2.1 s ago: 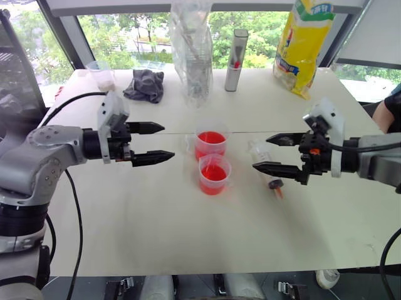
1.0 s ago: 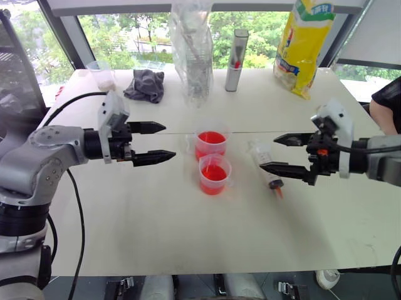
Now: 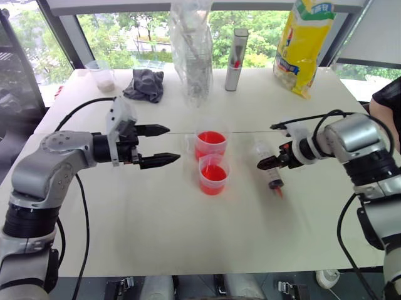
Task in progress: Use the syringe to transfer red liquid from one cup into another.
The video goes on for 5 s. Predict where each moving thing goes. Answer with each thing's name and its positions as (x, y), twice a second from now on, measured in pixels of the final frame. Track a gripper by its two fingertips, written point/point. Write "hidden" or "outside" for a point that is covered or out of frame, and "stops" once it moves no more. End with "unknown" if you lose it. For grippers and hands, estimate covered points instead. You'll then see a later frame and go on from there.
clear plastic syringe: (268, 167) (269, 160) (264, 129) (236, 73) (212, 105) (206, 117) stops
left gripper: (170, 130)/(180, 156) (169, 128)/(180, 154) (170, 120)/(182, 146) (174, 100)/(186, 127) (177, 94)/(189, 120) (188, 89)/(200, 114) (202, 86)/(216, 109) (202, 86)/(214, 109) (199, 85)/(211, 108) (205, 89)/(216, 108) (213, 92)/(217, 97)
right gripper: (271, 159)/(257, 166) (266, 155)/(256, 161) (261, 125)/(250, 130) (242, 71)/(223, 79) (217, 98)/(200, 106) (212, 109)/(196, 116) (212, 110)/(196, 118) stops

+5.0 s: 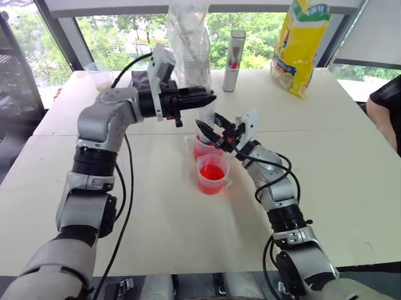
clear plastic syringe: (206, 119) (206, 118) (206, 117) (206, 116) (205, 114) (205, 112) (206, 104) (208, 95) (209, 89) (210, 107) (212, 122)
left gripper: (213, 92)/(217, 97) (211, 91)/(215, 94) (211, 90)/(215, 92) (210, 88)/(214, 90) (209, 83)/(212, 85) (209, 80)/(212, 82) (190, 74)/(200, 85) (175, 71)/(188, 85) (170, 67)/(185, 84) (184, 60)/(196, 78) (195, 57)/(204, 74)
right gripper: (212, 112)/(195, 120) (212, 112)/(196, 120) (212, 112)/(196, 119) (212, 111)/(196, 119) (212, 112)/(196, 119) (211, 112)/(195, 120) (212, 105)/(197, 114) (214, 96)/(198, 106) (215, 92)/(195, 103) (215, 110)/(196, 121) (216, 124)/(199, 133)

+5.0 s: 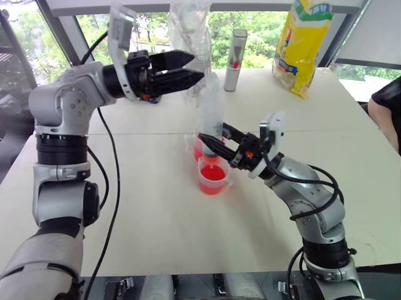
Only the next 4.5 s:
clear plastic syringe: (212, 122) (212, 123) (216, 122) (214, 125) (212, 130) (213, 128) (222, 119) (238, 134) (254, 149) (264, 163)
left gripper: (195, 57)/(204, 74) (206, 66)/(214, 88) (222, 79)/(225, 82) (221, 83)/(223, 86) (219, 89)/(221, 93) (218, 91)/(222, 99) (212, 88)/(221, 111) (198, 98)/(209, 120) (184, 108)/(196, 129) (175, 116)/(188, 137)
right gripper: (216, 124)/(199, 133) (216, 124)/(200, 134) (221, 124)/(203, 133) (219, 125)/(201, 135) (216, 127)/(199, 137) (217, 125)/(200, 135) (226, 113)/(207, 124) (239, 128)/(224, 136) (252, 142)/(242, 148) (261, 156)/(253, 160)

